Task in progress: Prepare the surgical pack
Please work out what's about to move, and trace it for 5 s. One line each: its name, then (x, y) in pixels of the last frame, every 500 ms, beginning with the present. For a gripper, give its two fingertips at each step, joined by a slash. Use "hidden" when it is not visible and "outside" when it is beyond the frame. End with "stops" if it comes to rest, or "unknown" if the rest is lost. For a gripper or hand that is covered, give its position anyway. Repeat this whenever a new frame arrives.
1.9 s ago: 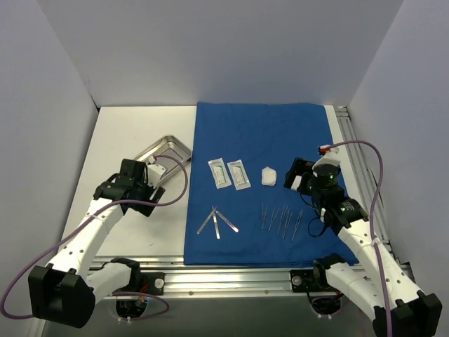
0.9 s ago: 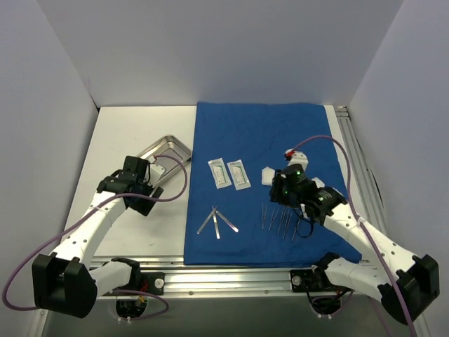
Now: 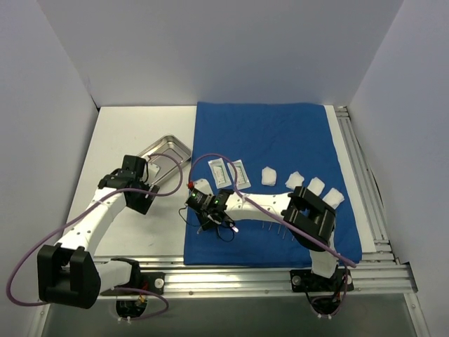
metal scalpel handle: (215, 223) (215, 223) (215, 223) (216, 221) (206, 202) (161, 143) (154, 159) stops
robot's left gripper: (122, 200)/(142, 210) (122, 200)/(142, 210) (122, 200)/(142, 209) (122, 199)/(142, 209) (113, 198)/(135, 206) (91, 194)/(117, 197) (94, 194)/(119, 196) stops
robot's right gripper: (207, 224)/(213, 221) (211, 225)/(215, 223) (213, 225)/(216, 224) (214, 224)/(215, 224) (207, 205)/(207, 204) (157, 147)/(157, 147) (149, 155)/(149, 155) (150, 157)/(150, 157) (148, 162)/(148, 162) (147, 166)/(147, 167) (148, 166)/(150, 167)

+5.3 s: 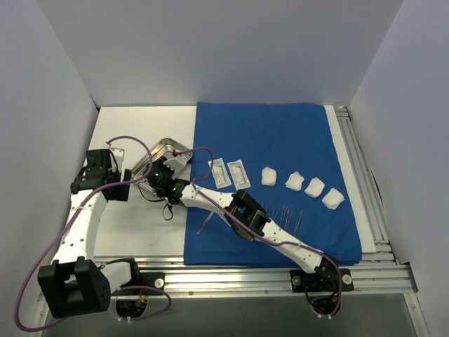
metal scalpel handle: hidden (227, 221) (227, 221) (227, 221) (226, 221) (226, 220) (212, 201) (172, 152) (156, 160) (154, 163) (154, 162)
robot's right gripper: (147, 165)/(149, 166) (163, 151)/(167, 151) (206, 201)/(214, 197) (221, 221)/(228, 217) (222, 220)/(224, 219) (223, 220)/(224, 220) (218, 211)/(219, 211) (168, 146)/(168, 146) (151, 161)/(151, 162) (152, 162)/(152, 162) (150, 166)/(151, 166)

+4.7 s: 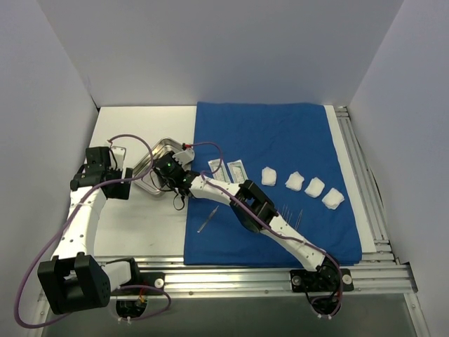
robot's left gripper: (98, 192)/(123, 195) (98, 191)/(123, 194) (98, 191)/(123, 194) (99, 191)/(123, 194) (155, 174)/(171, 189) (196, 194)/(205, 213) (204, 201)/(211, 219) (208, 213)/(212, 228) (207, 213)/(213, 226) (206, 213)/(208, 219) (205, 215)/(206, 216)
robot's right gripper: (152, 162)/(152, 162) (149, 167)/(150, 167) (147, 163)/(149, 165) (170, 151)/(174, 152) (251, 176)/(256, 177) (284, 196)/(290, 198) (288, 197)/(294, 199) (290, 197)/(296, 199) (292, 194)/(298, 197) stops

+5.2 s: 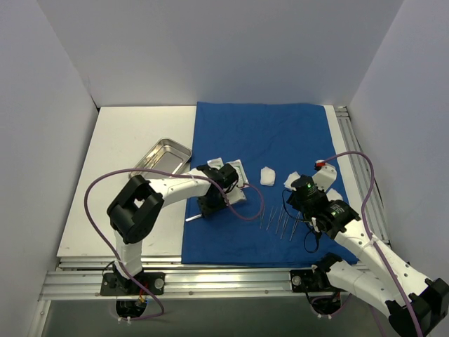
metal scalpel handle: (201, 216) (199, 215) hidden (149, 173) (149, 172) (149, 171) hidden hidden hidden hidden hidden
robot's left gripper: (203, 215)/(204, 215) (200, 211)/(200, 212) (161, 171)/(162, 171) (152, 173)/(153, 174) (151, 169)/(155, 172) (147, 161)/(155, 166) (137, 181)/(151, 188) (135, 188)/(150, 195) stops
robot's right gripper: (293, 195)/(298, 197) (293, 195)/(298, 197) (293, 194)/(298, 197) (293, 194)/(298, 197) (292, 195)/(298, 198) (287, 201)/(288, 202) (266, 214)/(271, 214) (260, 214)/(266, 215) (260, 215)/(262, 216) stops

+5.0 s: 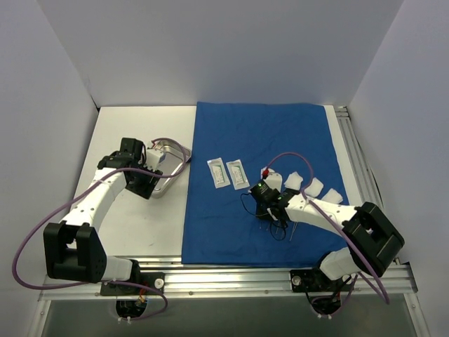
thin metal tweezers: (262, 216) (231, 182) (195, 160) (157, 169) (155, 173) hidden hidden (155, 175) stops
robot's left gripper: (135, 189)/(150, 196) (134, 188)/(149, 196) (113, 183)/(132, 188) (108, 184)/(127, 188) (111, 184)/(129, 188) (112, 184)/(130, 188) (112, 185)/(131, 189) (113, 185)/(131, 189) (113, 180)/(131, 184) stops
robot's right gripper: (261, 215)/(261, 215) (255, 199)/(255, 199) (183, 150)/(183, 150) (154, 165)/(154, 165) (151, 170)/(151, 170) (155, 174)/(155, 174) (155, 172)/(156, 173) (155, 170)/(156, 171) (175, 148)/(178, 148) (261, 203)/(266, 205) (272, 220)/(276, 222)

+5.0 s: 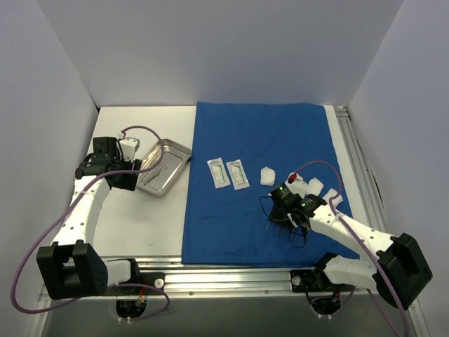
thin metal tweezers: (271, 218) (271, 218) (272, 218) hidden hidden (168, 164) (159, 176) hidden hidden hidden (162, 180)
robot's right gripper: (272, 220)/(276, 222) (270, 219)/(274, 220) (271, 219)/(272, 220) (271, 212)/(271, 212) (198, 153)/(198, 153) (157, 161)/(157, 161) (157, 175)/(157, 175) (158, 177)/(158, 177) (158, 176)/(161, 177) (156, 170)/(159, 171) (218, 165)/(220, 166)

